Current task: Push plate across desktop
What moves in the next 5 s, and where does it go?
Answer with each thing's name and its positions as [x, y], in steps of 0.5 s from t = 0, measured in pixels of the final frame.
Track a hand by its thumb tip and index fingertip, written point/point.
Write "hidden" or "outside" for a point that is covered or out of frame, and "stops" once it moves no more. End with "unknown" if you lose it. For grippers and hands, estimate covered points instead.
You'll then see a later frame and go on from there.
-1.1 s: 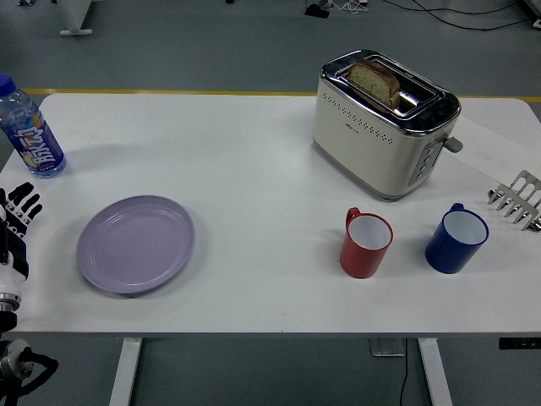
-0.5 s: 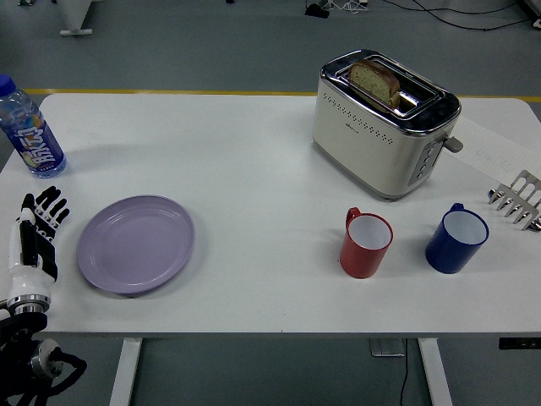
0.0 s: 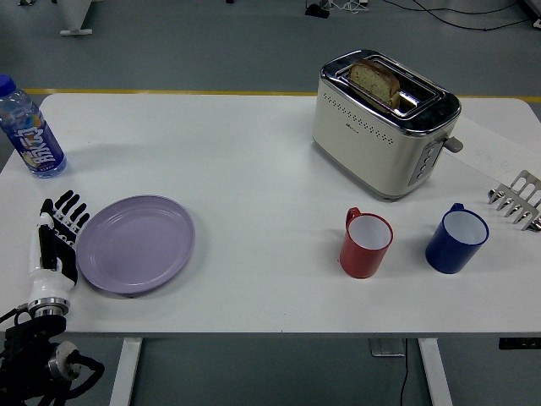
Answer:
purple plate: [135, 244] [142, 242] [149, 241] [164, 241] [183, 243] [204, 246] [224, 251] [242, 256] [257, 262] [266, 267] [273, 272]
black and white robot hand: [48, 200]/[71, 192] [57, 198]/[79, 189] [65, 198]/[87, 189] [81, 197]/[104, 188] [105, 196]/[127, 187] [129, 194]/[151, 186] [151, 193]/[174, 187] [172, 194]/[195, 189] [188, 196]/[212, 192] [199, 199]/[223, 195] [206, 202]/[230, 197]

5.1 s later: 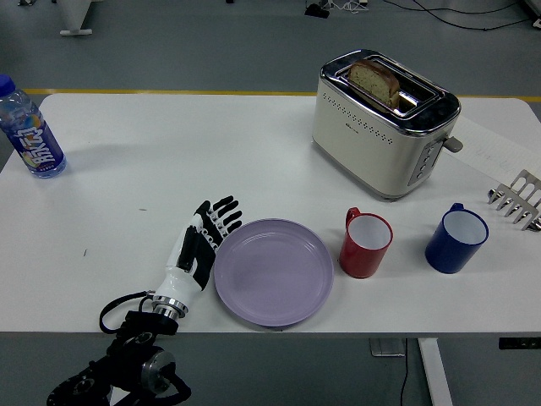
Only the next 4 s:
black and white robot hand: [207, 202]/[232, 198] [189, 184]/[213, 179] [98, 159]/[124, 153] [14, 152]/[45, 147] [2, 166]/[33, 164] [3, 171]/[36, 168] [3, 172]/[36, 170] [1, 174]/[33, 173] [0, 172]/[31, 171]

